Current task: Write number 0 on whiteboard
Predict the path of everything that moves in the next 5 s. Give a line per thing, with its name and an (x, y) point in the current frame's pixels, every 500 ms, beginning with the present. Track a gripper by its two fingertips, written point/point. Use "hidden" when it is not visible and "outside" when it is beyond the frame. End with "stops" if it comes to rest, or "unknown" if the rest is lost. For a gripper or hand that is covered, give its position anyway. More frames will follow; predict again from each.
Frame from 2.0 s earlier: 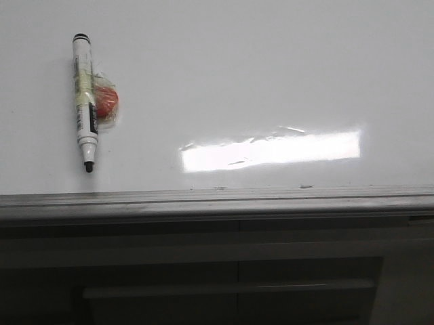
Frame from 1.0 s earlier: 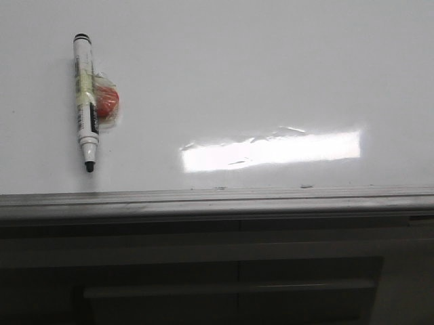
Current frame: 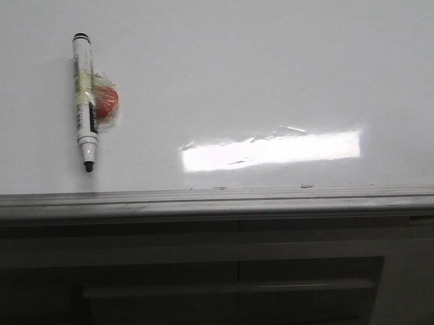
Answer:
white marker with taped red magnet: (87, 102) (89, 101) (95, 100) (94, 100) (95, 100) (98, 100) (140, 93) (138, 23) (130, 4) (123, 7) (119, 9)
left gripper: outside outside outside (41, 93)/(89, 79) (62, 121)/(107, 111) (88, 155)/(120, 148) (111, 167)/(133, 169) (121, 88)/(112, 118) (118, 62)/(103, 99) (112, 64)/(96, 100) (109, 65)/(93, 101)

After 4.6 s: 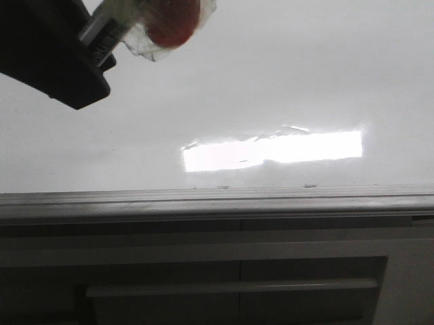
white marker with taped red magnet: (122, 8) (118, 10) (115, 11) (113, 12) (111, 14) (109, 14) (106, 15) (142, 9) (197, 0) hidden (261, 17)
left gripper: (111, 65)/(95, 101) (109, 65)/(92, 101) (106, 65)/(89, 101) (104, 67)/(87, 103) (98, 63)/(80, 97) (72, 40)/(55, 60) (46, 16)/(29, 22) (30, 2)/(14, 0) outside outside outside

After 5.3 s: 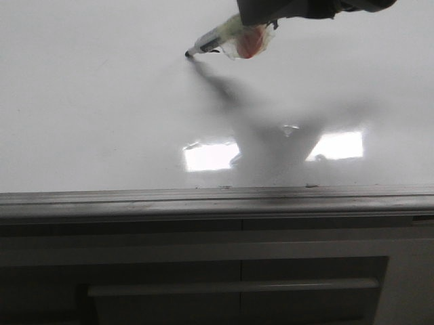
white marker with taped red magnet: (239, 28) (220, 61) (246, 74) (281, 70) (281, 44) (274, 30) hidden hidden (239, 19) hidden hidden
right gripper: (241, 15)/(256, 23) (225, 49)/(240, 56) (255, 61)/(270, 69) (293, 56)/(307, 65) (293, 31)/(307, 40) (285, 17)/(298, 26) outside outside outside outside outside

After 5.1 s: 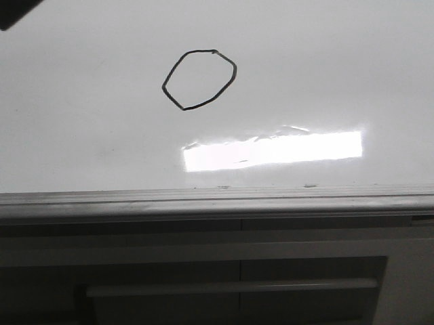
white marker with taped red magnet: hidden hidden hidden hidden (37, 0) (66, 0) (104, 16) (107, 14) (101, 8) (101, 22) (98, 27)
left gripper: (3, 14)/(20, 16) (3, 20)/(20, 22) (7, 24)/(24, 24) (34, 20)/(52, 19) (103, 39)/(132, 31) (91, 35)/(111, 26) (116, 82)/(135, 73) (118, 83)/(136, 72) (114, 72)/(132, 60) (115, 89)/(132, 78) (112, 93)/(131, 81)

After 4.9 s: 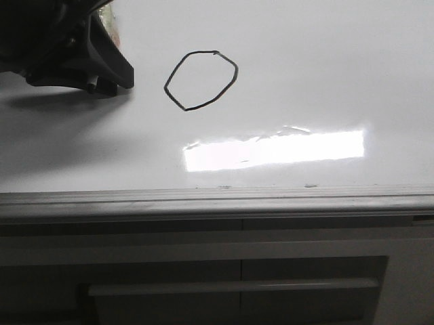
white marker with taped red magnet: (99, 26) (95, 28) (93, 46) (92, 52) stops
left gripper: (113, 92)/(130, 81) (110, 95)/(134, 83) (93, 95)/(155, 65) (43, 87)/(110, 61) outside outside outside outside outside outside outside

